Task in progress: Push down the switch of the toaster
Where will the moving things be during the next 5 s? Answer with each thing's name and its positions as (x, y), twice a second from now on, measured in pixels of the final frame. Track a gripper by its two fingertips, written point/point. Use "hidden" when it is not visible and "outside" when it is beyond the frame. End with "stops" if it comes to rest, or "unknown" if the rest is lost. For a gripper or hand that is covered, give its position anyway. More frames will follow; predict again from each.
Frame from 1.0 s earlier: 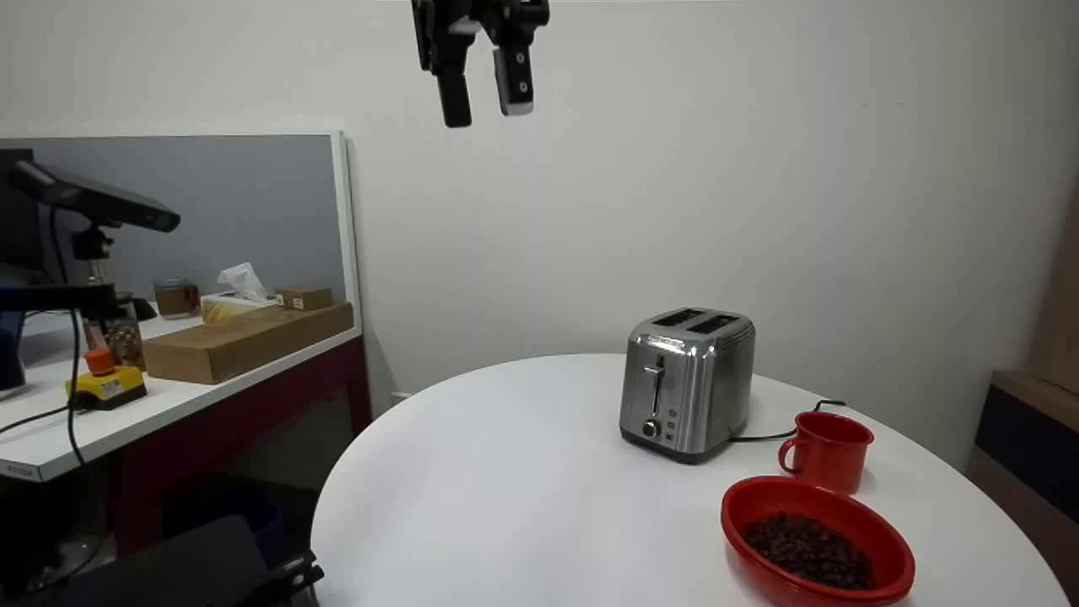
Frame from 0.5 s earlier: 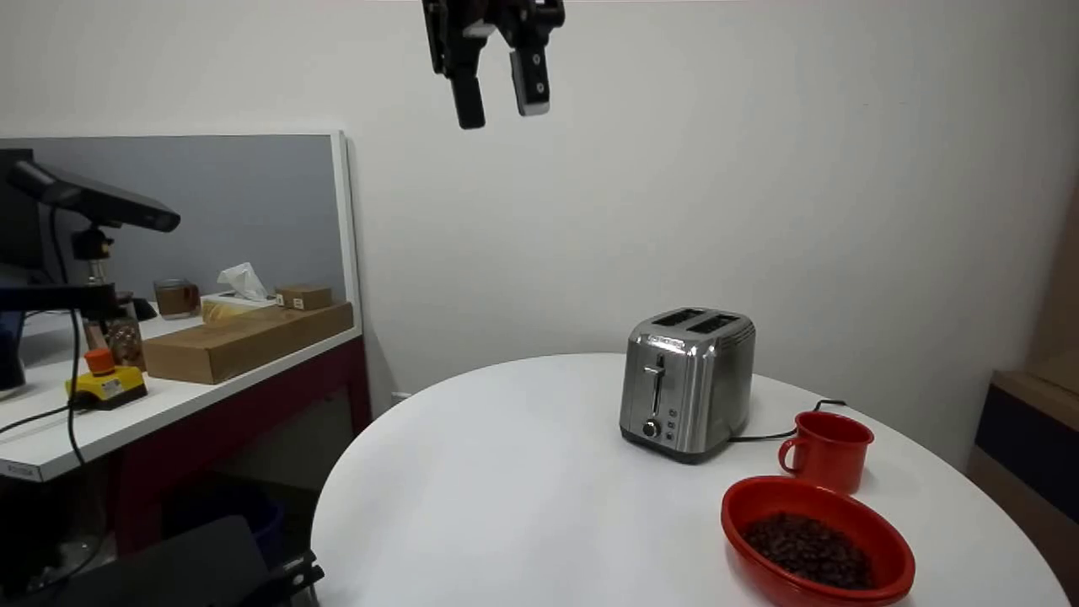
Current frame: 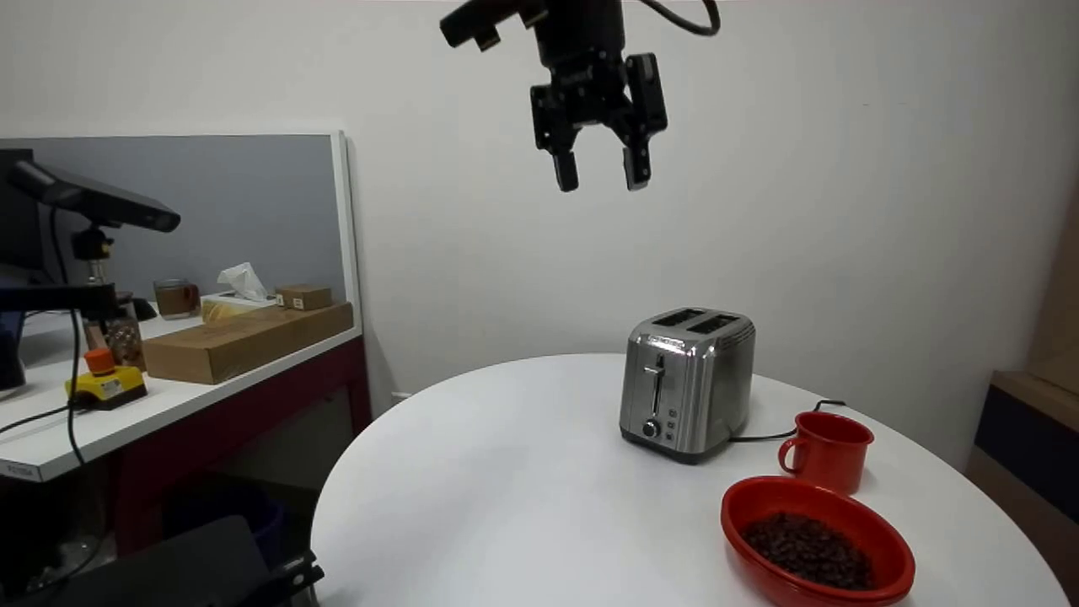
toaster lever switch: (652, 369) (652, 369) (652, 369) (652, 369) (652, 369) (652, 370) (652, 381) (651, 396) (651, 411) stops
gripper: (638, 189)/(575, 191) (671, 244)/(614, 243) (664, 283)/(643, 282) (659, 316)/(657, 316) (656, 335)/(654, 335) (653, 356)/(651, 356) (662, 376)/(660, 376) (652, 404)/(650, 404) (653, 406)/(650, 406) (664, 393)/(632, 389) (678, 318)/(619, 312)

